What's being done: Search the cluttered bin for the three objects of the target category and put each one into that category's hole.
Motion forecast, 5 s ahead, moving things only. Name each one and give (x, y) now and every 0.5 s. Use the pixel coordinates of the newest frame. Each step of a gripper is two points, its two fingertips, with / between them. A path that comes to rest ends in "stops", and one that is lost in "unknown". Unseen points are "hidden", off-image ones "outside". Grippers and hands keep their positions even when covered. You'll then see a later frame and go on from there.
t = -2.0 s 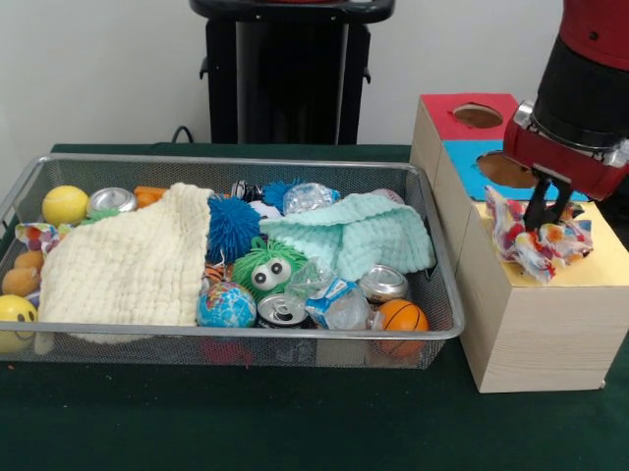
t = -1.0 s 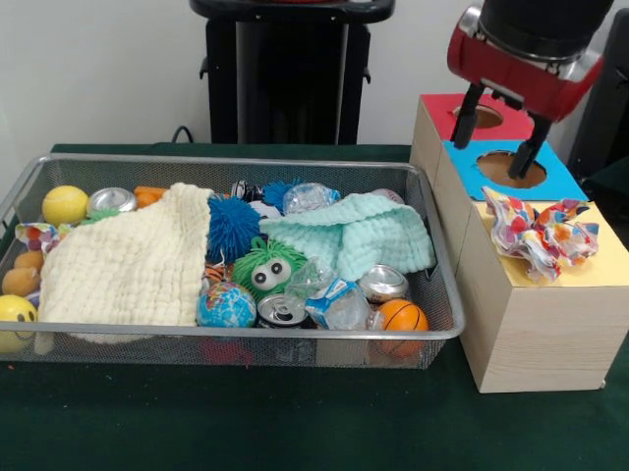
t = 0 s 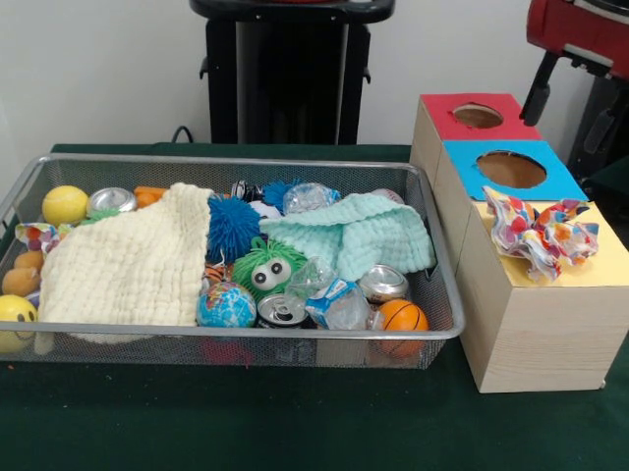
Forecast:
crumpled polka-dot paper: (541, 235) (541, 235) (541, 235) (541, 235) (541, 235) (541, 235) (554, 232) (582, 225) (574, 229) (570, 234) (570, 234)
gripper: (569, 147)/(522, 128) (576, 146)/(528, 127) (568, 146)/(541, 136) (560, 143)/(560, 143) (558, 166)/(558, 166) (523, 223)/(523, 223) (502, 258)/(502, 258) (559, 249)/(559, 249) (575, 242)/(575, 242) (532, 284)/(532, 284) (529, 298)/(529, 298)

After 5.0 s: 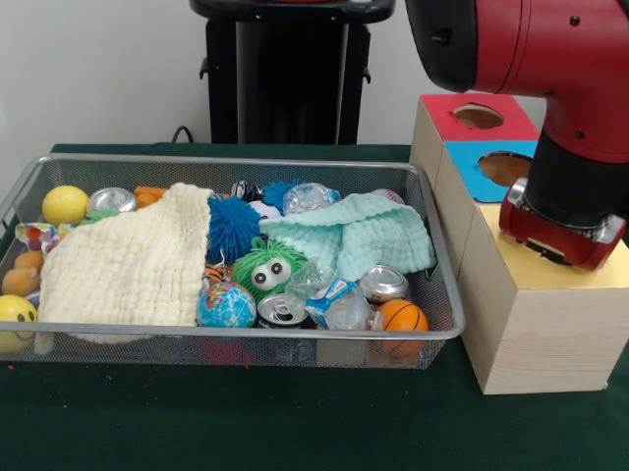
crumpled polka-dot paper: (570, 234) (570, 234) (575, 224) (566, 215) (564, 214) (562, 214) (561, 214) (558, 219) (555, 234) (558, 251) (561, 258)
gripper: (529, 298)/(529, 298) (530, 289)/(530, 289) (545, 228)/(545, 228) (560, 174)/(560, 174) (567, 161)/(567, 161) (586, 166)/(586, 166) (585, 190)/(585, 190) (567, 235)/(567, 235) (551, 267)/(551, 267) (566, 289)/(566, 289) (584, 339)/(584, 339)

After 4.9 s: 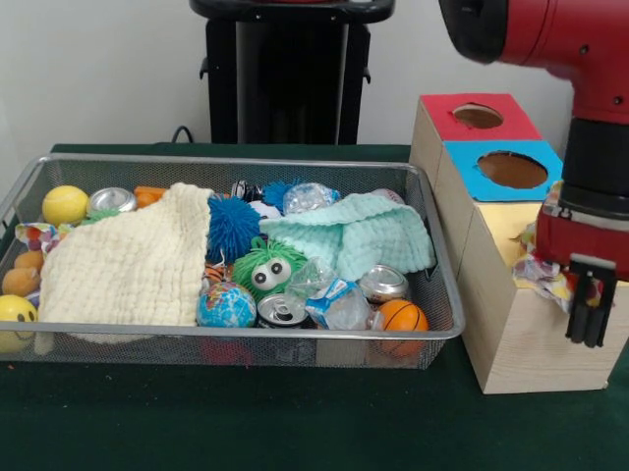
crumpled polka-dot paper: (560, 260) (563, 249) (553, 220) (536, 215) (525, 213) (527, 212) (538, 213) (544, 216) (547, 226) (553, 235) (554, 237)
gripper: (577, 343)/(577, 343) (593, 292)/(593, 292) (579, 213)/(579, 213) (546, 206)/(546, 206) (511, 197)/(511, 197) (516, 207)/(516, 207) (538, 214)/(538, 214) (540, 215)/(540, 215) (540, 234)/(540, 234) (531, 279)/(531, 279) (532, 284)/(532, 284)

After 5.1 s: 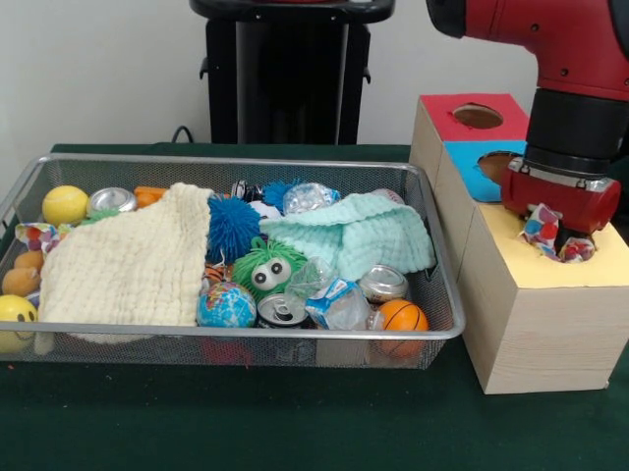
gripper: (533, 284)/(533, 284) (536, 282)/(536, 282) (535, 258)/(535, 258) (540, 221)/(540, 221) (507, 211)/(507, 211) (490, 221)/(490, 221) (491, 225)/(491, 225) (493, 225)/(493, 225) (494, 226)/(494, 226) (502, 227)/(502, 227) (535, 168)/(535, 168)

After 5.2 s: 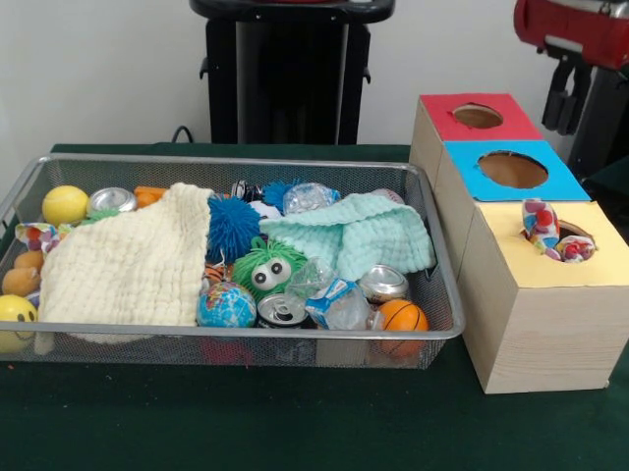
gripper: (552, 124)/(552, 124) (484, 145)/(484, 145) (455, 197)/(455, 197) (473, 214)/(473, 214) (489, 216)/(489, 216) (492, 228)/(492, 228) (500, 242)/(500, 242) (515, 242)/(515, 242) (532, 224)/(532, 224) (545, 186)/(545, 186) (534, 196)/(534, 196)

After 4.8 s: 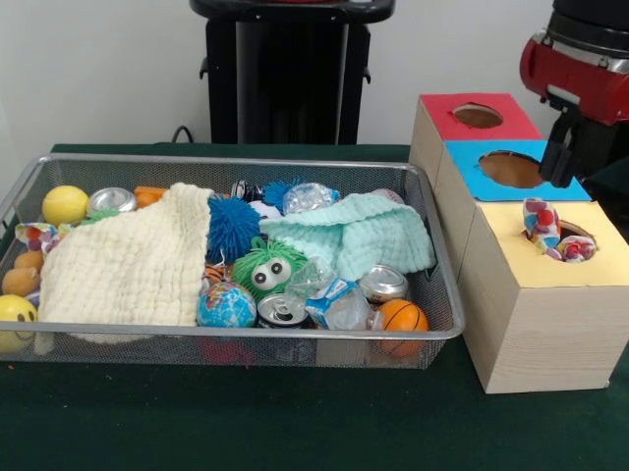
crumpled polka-dot paper: (555, 235) (555, 238) (559, 243) (578, 251) hidden hidden (541, 235) stops
gripper: (546, 180)/(546, 180) (521, 214)/(521, 214) (526, 225)/(526, 225) (573, 244)/(573, 244) (557, 263)/(557, 263) (542, 276)/(542, 276) (544, 177)/(544, 177) (553, 37)/(553, 37) outside (428, 29)/(428, 29) (388, 71)/(388, 71)

